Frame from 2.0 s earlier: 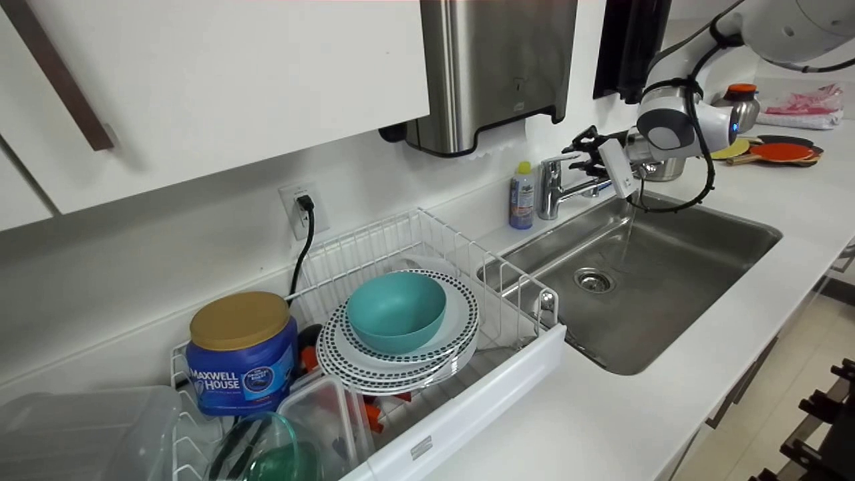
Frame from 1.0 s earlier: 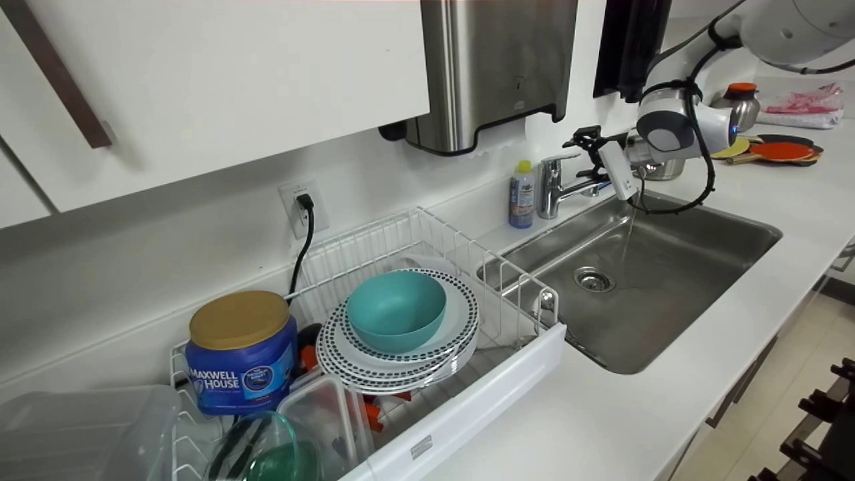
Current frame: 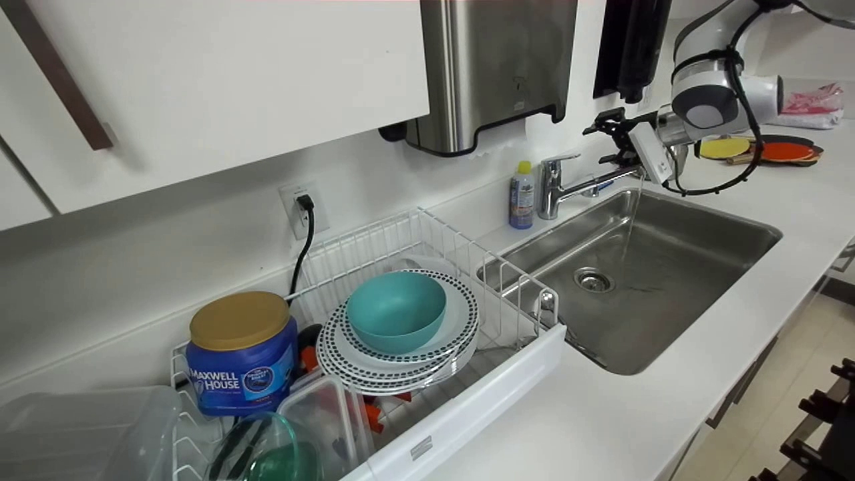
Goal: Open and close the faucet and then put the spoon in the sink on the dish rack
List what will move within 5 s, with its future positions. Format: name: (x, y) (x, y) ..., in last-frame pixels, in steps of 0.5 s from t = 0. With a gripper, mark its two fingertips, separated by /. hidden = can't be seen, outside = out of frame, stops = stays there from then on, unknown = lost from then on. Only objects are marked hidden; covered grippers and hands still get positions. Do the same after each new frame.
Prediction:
gripper: (601, 161)/(586, 135) (600, 143)/(592, 129) (605, 155)/(586, 130) (598, 169)/(580, 142) (587, 165)/(575, 135) (577, 164)/(566, 134) (566, 162)/(561, 147) (565, 159)/(564, 156) stops

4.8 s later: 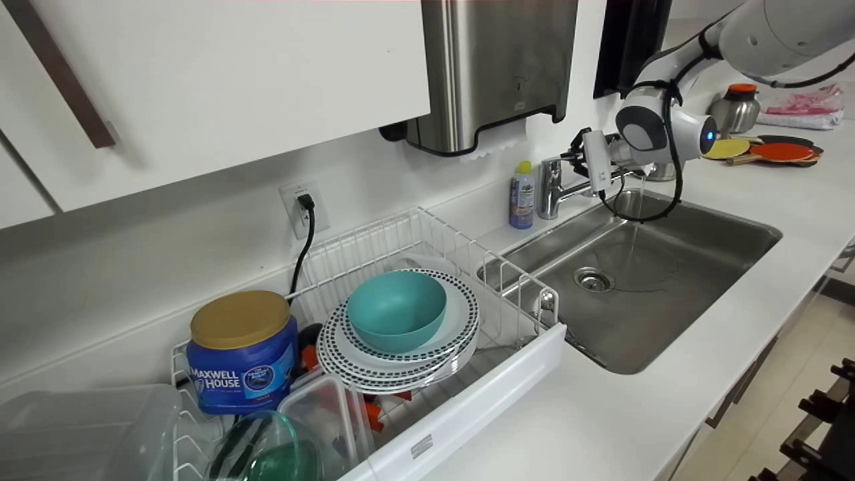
gripper: (565, 160)/(564, 158) (565, 160)/(564, 157) (565, 160)/(564, 157) (565, 160)/(564, 157) (572, 178)/(566, 160) (605, 187)/(591, 160) (648, 187)/(625, 162) (648, 209)/(620, 192) (644, 209)/(616, 193) (637, 207)/(605, 202) (616, 241)/(586, 249)

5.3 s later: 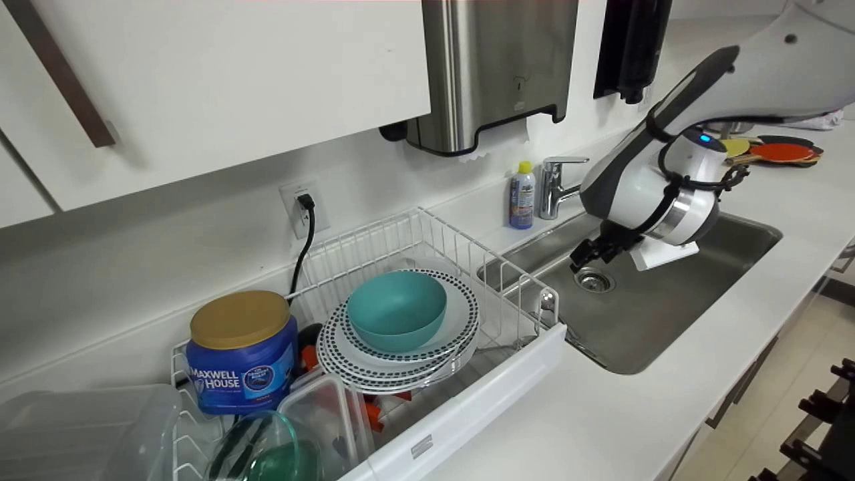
gripper: (606, 259)/(577, 269) (597, 265)/(569, 276) (602, 277)/(574, 290) (584, 286)/(557, 302) (579, 287)/(553, 301) (575, 296)/(550, 310) (572, 304)/(547, 317) (563, 308)/(551, 314) (564, 307)/(555, 311) (569, 307)/(548, 314) (569, 306)/(543, 315)

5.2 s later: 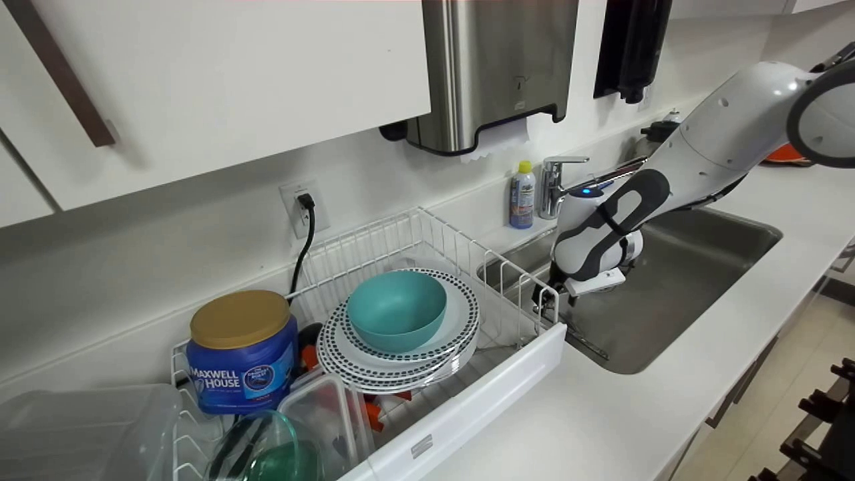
metal spoon: (564, 327) (564, 327) (564, 327) (564, 327) (564, 326) (564, 324) (572, 303) (581, 281) (583, 267) (578, 255) (555, 249)
gripper: (570, 303)/(543, 312) (572, 299)/(552, 306) (573, 302)/(555, 309) (572, 305)/(556, 311) (574, 308)/(558, 314) (563, 313)/(561, 314) (567, 301)/(565, 302) (582, 279)/(580, 280) (587, 262)/(586, 264) (578, 251)/(577, 254) (551, 248)/(550, 251)

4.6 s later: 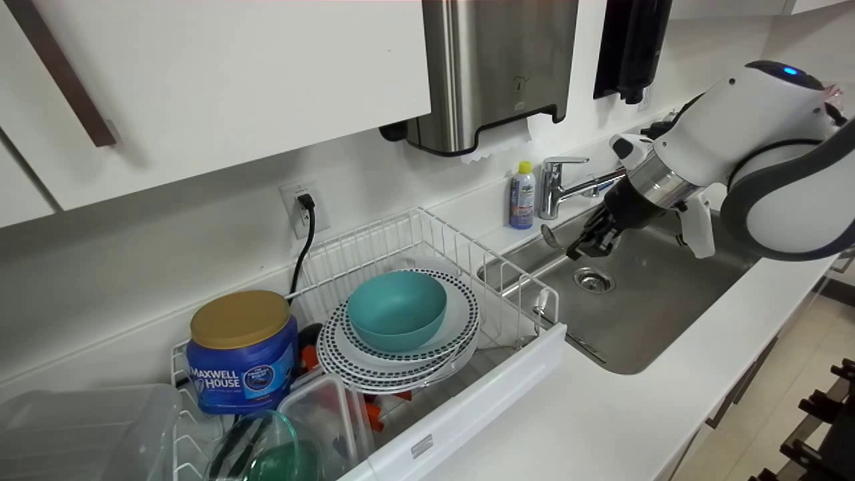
metal spoon: (572, 254) (552, 248) (550, 247) (533, 245) (513, 240) (484, 221) (459, 212) (440, 227) (429, 249) (413, 261) (395, 276)
gripper: (572, 251)/(571, 254) (549, 246)/(548, 249) (548, 244)/(547, 248) (539, 240)/(538, 243) (512, 241)/(513, 245) (479, 218)/(479, 222) (454, 203)/(455, 207) (436, 229)/(436, 233) (428, 251)/(428, 255) (410, 261)/(410, 264) (394, 276)/(394, 279)

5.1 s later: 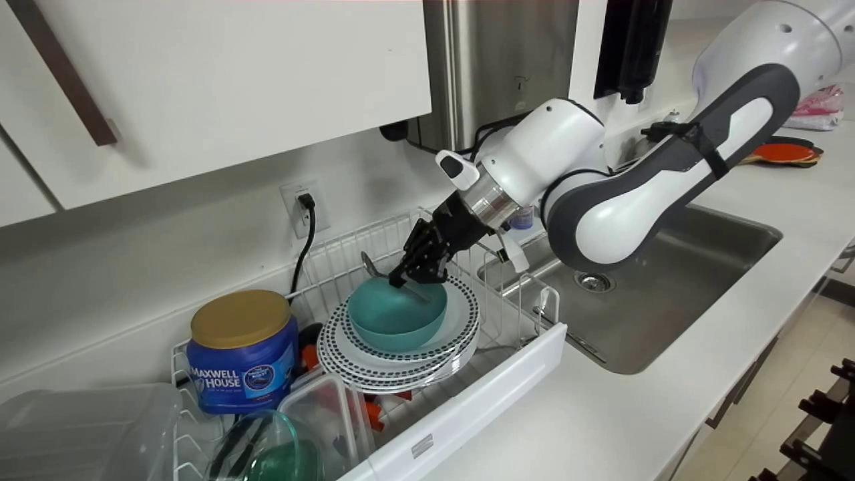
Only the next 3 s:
metal spoon: (394, 279) (389, 314) stops
gripper: (393, 280)/(394, 283) (388, 291)/(389, 303) (382, 272)/(386, 307) (392, 252)/(394, 290) (406, 233)/(409, 271) (448, 206)/(452, 244) (506, 205)/(511, 244)

